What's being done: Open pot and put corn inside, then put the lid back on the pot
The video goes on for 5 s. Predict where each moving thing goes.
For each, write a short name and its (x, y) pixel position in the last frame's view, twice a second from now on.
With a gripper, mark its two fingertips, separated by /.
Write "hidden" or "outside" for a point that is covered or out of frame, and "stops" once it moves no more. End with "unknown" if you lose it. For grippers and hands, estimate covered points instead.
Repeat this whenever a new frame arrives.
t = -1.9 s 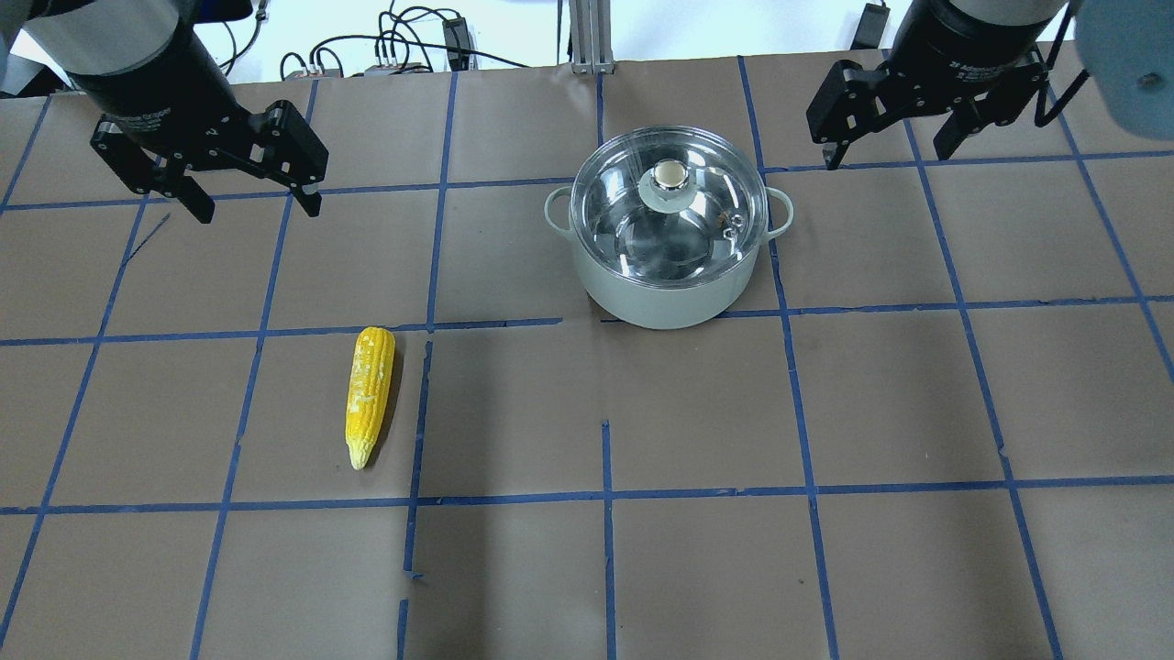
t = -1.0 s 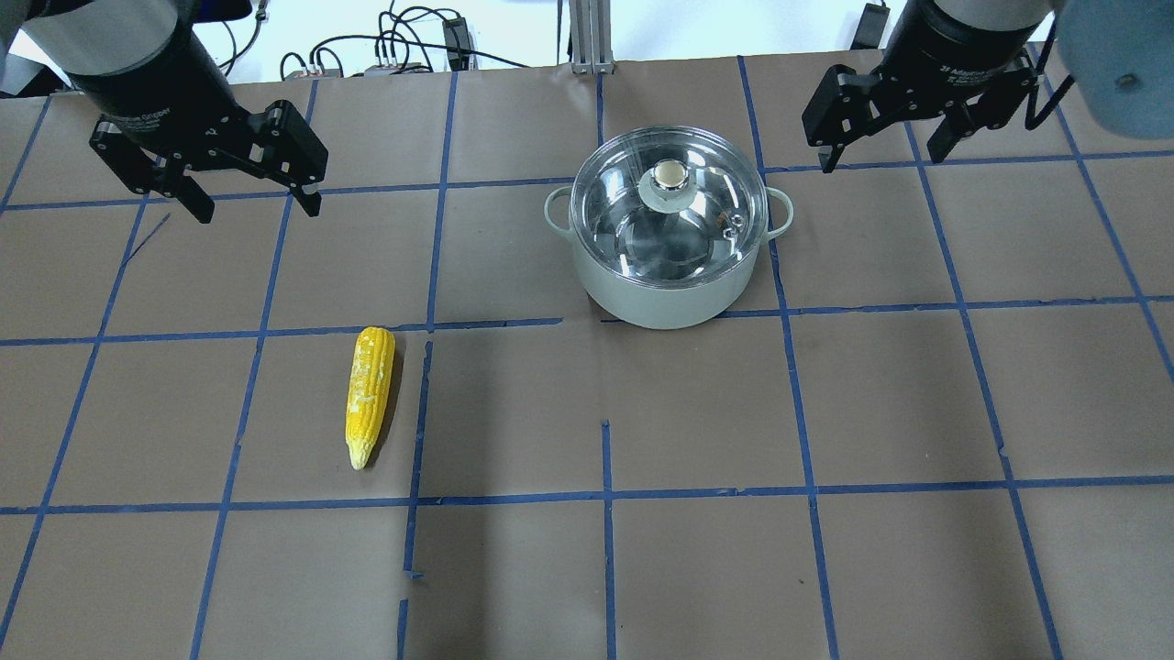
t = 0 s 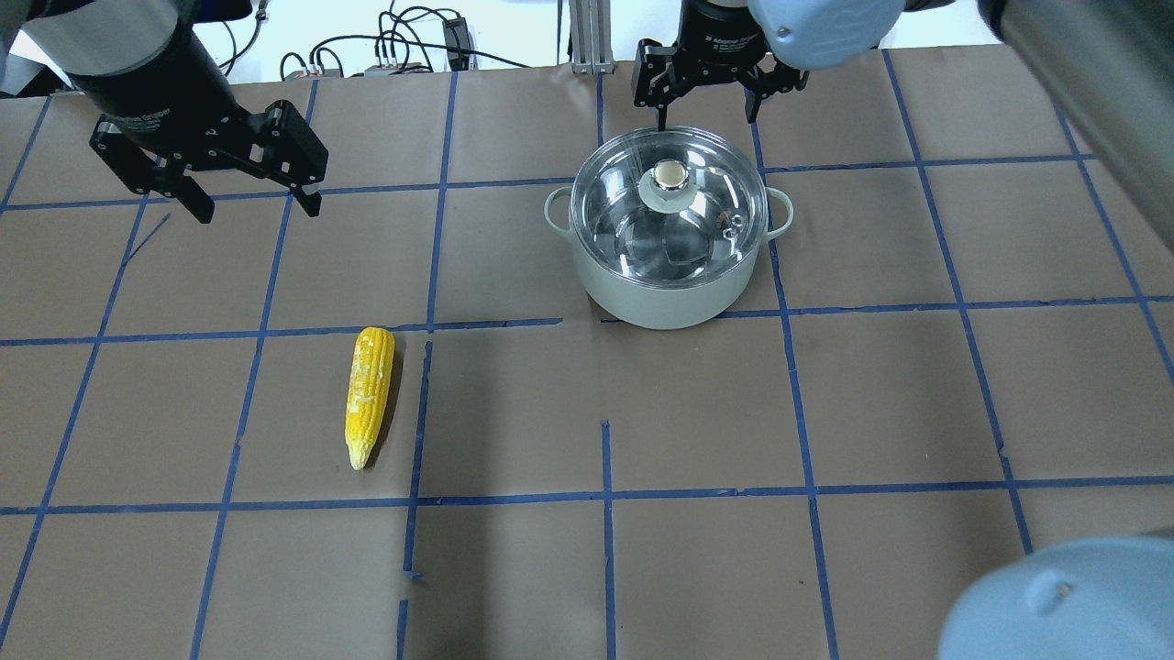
glass pot lid: (668, 203) (668, 203) (668, 203) (668, 203) (668, 203) (672, 202) (681, 183) (704, 147) (767, 110) (828, 75) (856, 74)
robot's left gripper: (212, 212)/(312, 206) (212, 213)/(312, 207) (212, 213)/(312, 207) (213, 213)/(312, 207) (212, 213)/(312, 207) (212, 212)/(312, 206) (211, 212)/(311, 206) (214, 225)/(313, 220) (272, 291)/(353, 292) (313, 332)/(381, 335) (323, 362)/(387, 366)
robot's right gripper: (658, 126)/(737, 121) (638, 135)/(710, 129) (631, 157)/(699, 150) (628, 177)/(696, 170) (629, 180)/(695, 173) (641, 182)/(682, 177) (647, 167)/(684, 163) (669, 122)/(709, 116) (723, 71)/(768, 67) (797, 39)/(844, 40) (832, 40)/(880, 40)

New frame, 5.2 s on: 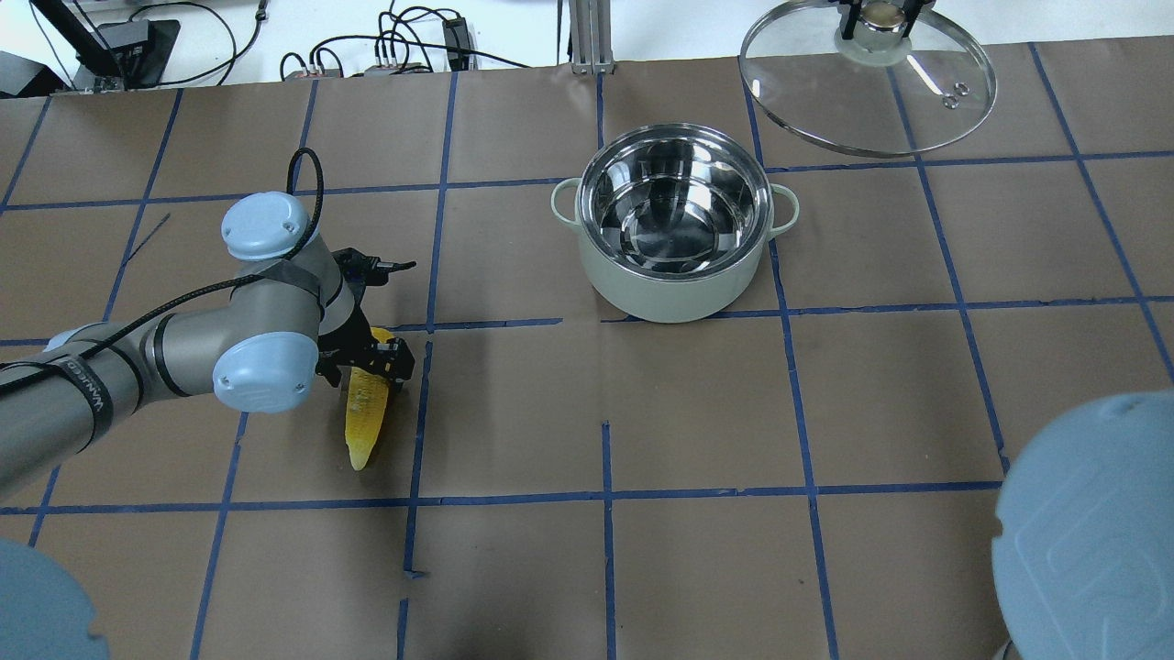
glass pot lid: (868, 73) (899, 65) (924, 61) (930, 61) (930, 61) (928, 61) (928, 60) (907, 59) (850, 61) (774, 85) (697, 120)
yellow corn cob: (369, 396) (364, 391) (391, 335) (486, 244) (604, 179) (646, 176) (656, 199) (670, 218) (655, 218) stops
robot's left gripper: (328, 368)/(389, 372) (344, 367)/(374, 369) (367, 311)/(386, 310) (474, 210)/(493, 209) (591, 141)/(610, 138) (632, 148)/(650, 146) (616, 164)/(651, 162) (581, 150)/(650, 149) (449, 137)/(524, 140) (313, 214)/(400, 211) (268, 229)/(365, 224)
robot's right gripper: (836, 41)/(884, 40) (864, 35)/(912, 35) (892, 29)/(940, 30) (895, 30)/(943, 30) (893, 30)/(941, 31) (892, 30)/(940, 31) (893, 29)/(941, 30) (891, 26)/(940, 27) (849, 28)/(896, 28) (723, 51)/(767, 51) (663, 99)/(703, 96)

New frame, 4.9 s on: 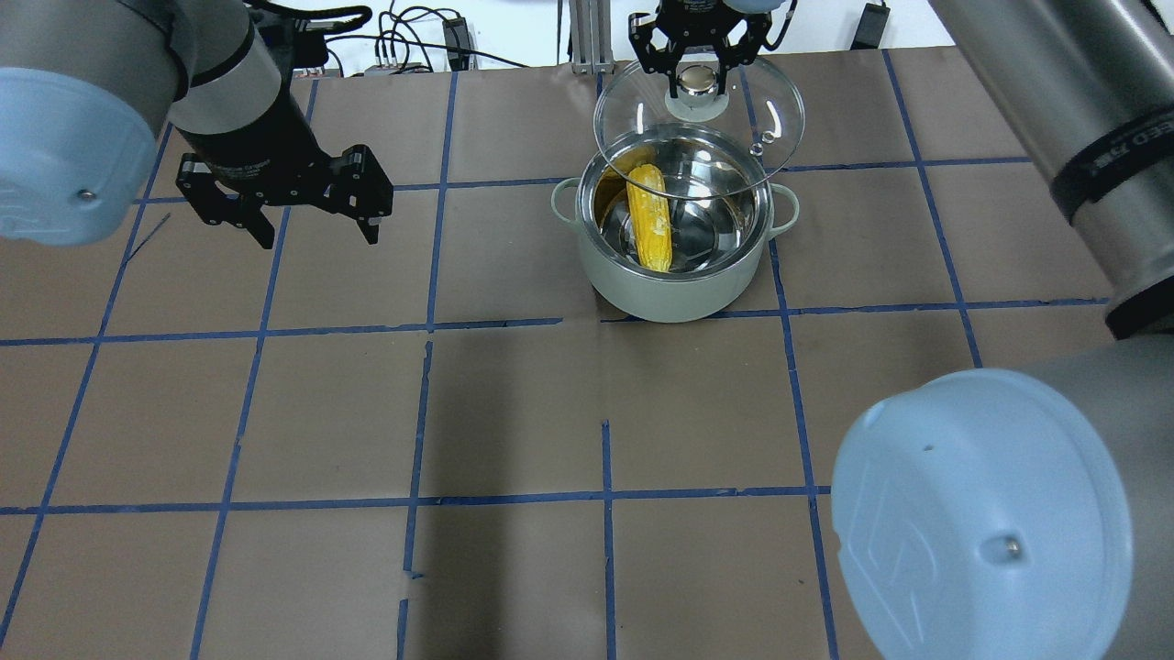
glass pot lid: (699, 117) (689, 134) (679, 151) (673, 162) (677, 172) (681, 182) stops
robot's left gripper: (272, 235)/(368, 230) (259, 198)/(358, 194) (257, 229)/(356, 227) (248, 232)/(348, 231) (202, 203)/(302, 198) (202, 184)/(303, 181) (210, 176)/(309, 173) (212, 182)/(311, 179) stops
robot's right gripper: (668, 92)/(708, 90) (647, 121)/(685, 119) (642, 132)/(680, 130) (643, 138)/(681, 136) (645, 148)/(683, 146) (651, 160)/(689, 158) stops

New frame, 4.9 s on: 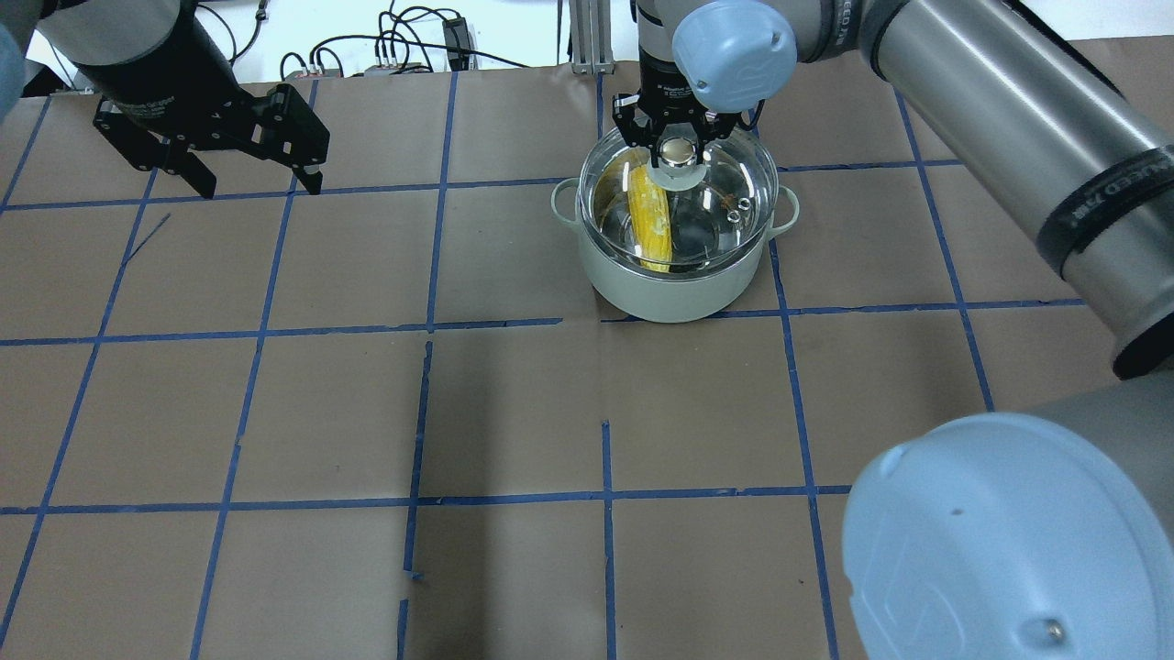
robot's right gripper: (648, 161)/(686, 159) (647, 163)/(685, 161) (649, 172)/(687, 170) (648, 169)/(686, 166) (641, 164)/(694, 161) (645, 131)/(703, 128) (687, 79)/(749, 76) (758, 56)/(827, 51) (770, 95)/(843, 94) (773, 129)/(867, 129) (777, 167)/(871, 165)

